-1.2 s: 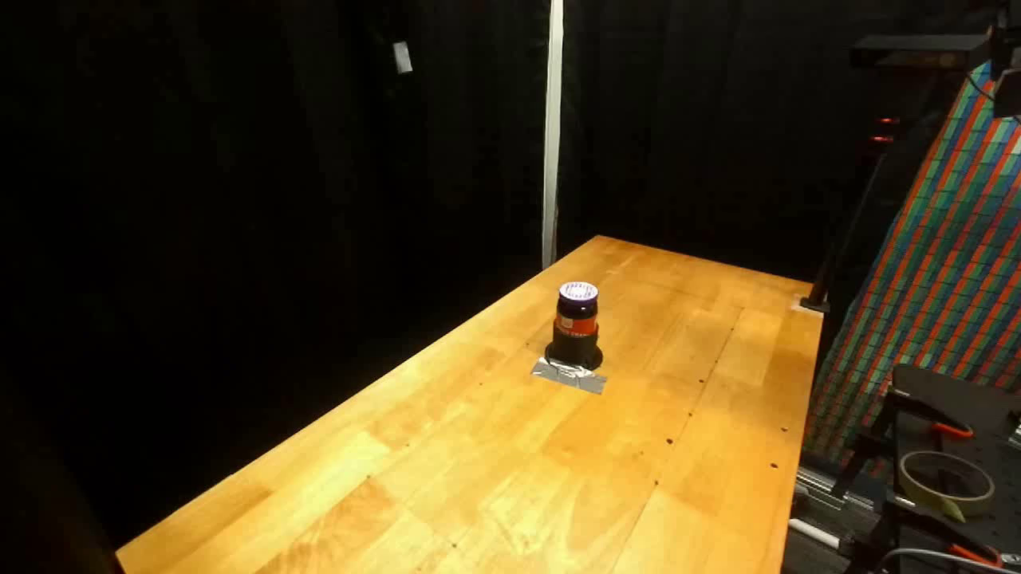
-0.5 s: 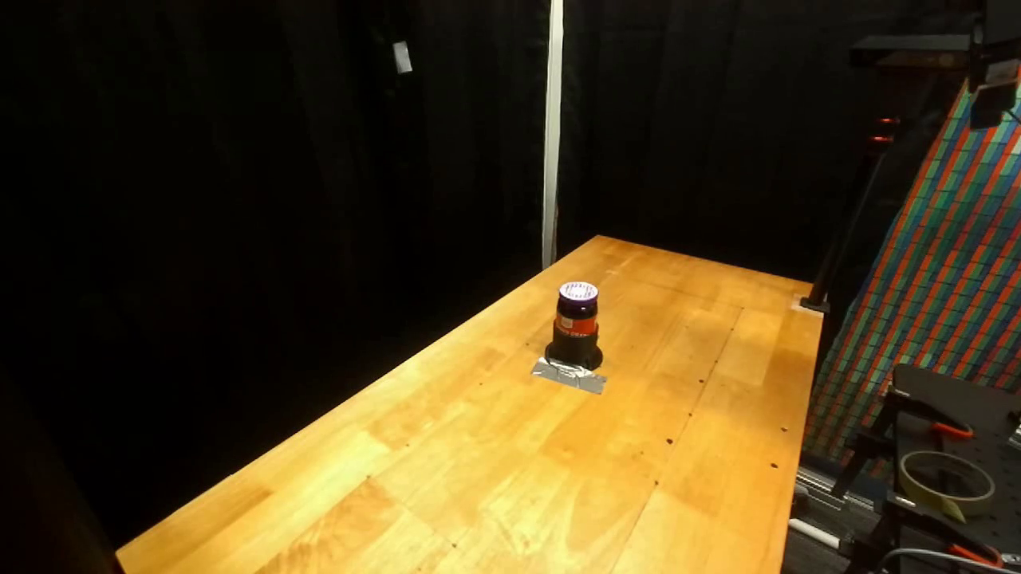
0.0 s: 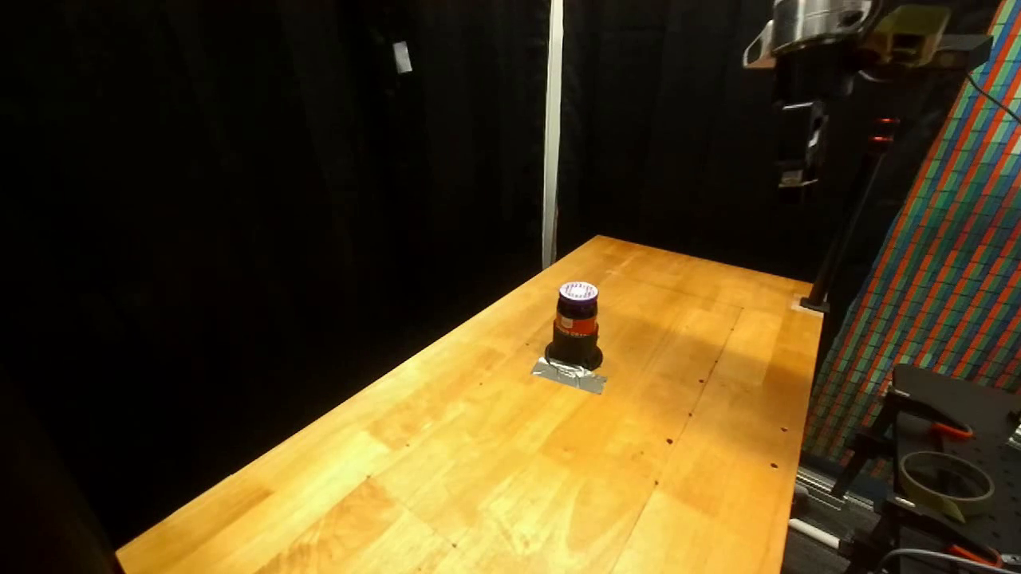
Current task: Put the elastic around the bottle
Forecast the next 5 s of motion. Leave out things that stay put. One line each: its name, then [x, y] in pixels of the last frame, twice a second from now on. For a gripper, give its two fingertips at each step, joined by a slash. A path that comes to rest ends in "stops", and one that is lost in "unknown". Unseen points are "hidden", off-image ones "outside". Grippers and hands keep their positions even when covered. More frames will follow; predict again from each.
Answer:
thin elastic band: [799, 183] [706, 217] [625, 247] [584, 266] [569, 284] [579, 291] [589, 299] [600, 298] [600, 300] [596, 303] [611, 304]
gripper: [801, 200]/[789, 205] [700, 237]/[681, 246] [634, 253]/[614, 264] [591, 271]/[570, 284] [578, 289]/[558, 304] [574, 298]/[553, 314] [601, 299]/[580, 319] [631, 297]/[612, 318] [631, 306]/[619, 320] [622, 312]/[620, 313] [652, 319]/[651, 320]

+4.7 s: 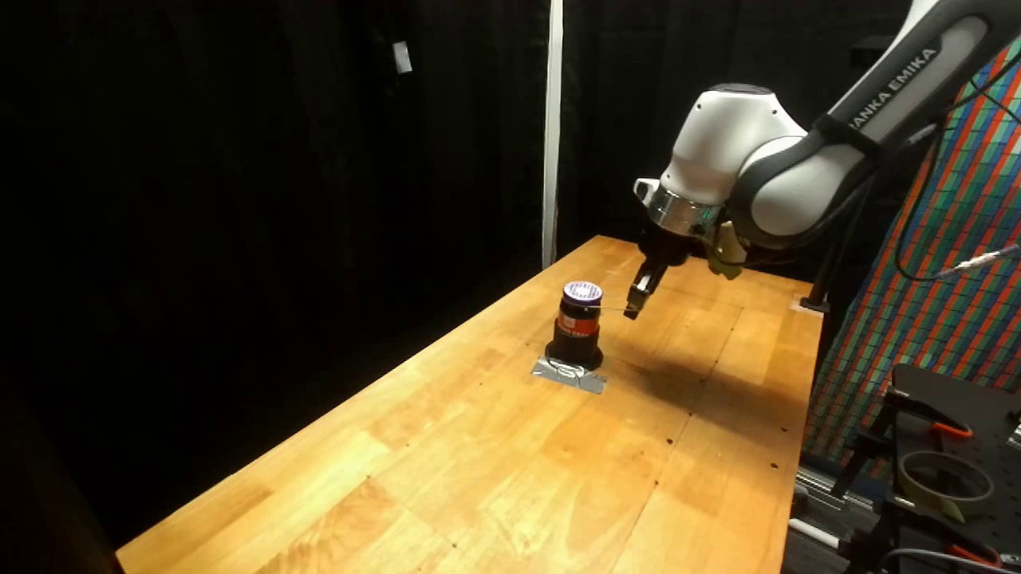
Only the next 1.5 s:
gripper: [629, 314]/[628, 316] [661, 315]/[660, 316] [656, 297]/[655, 298] [651, 301]/[651, 302]

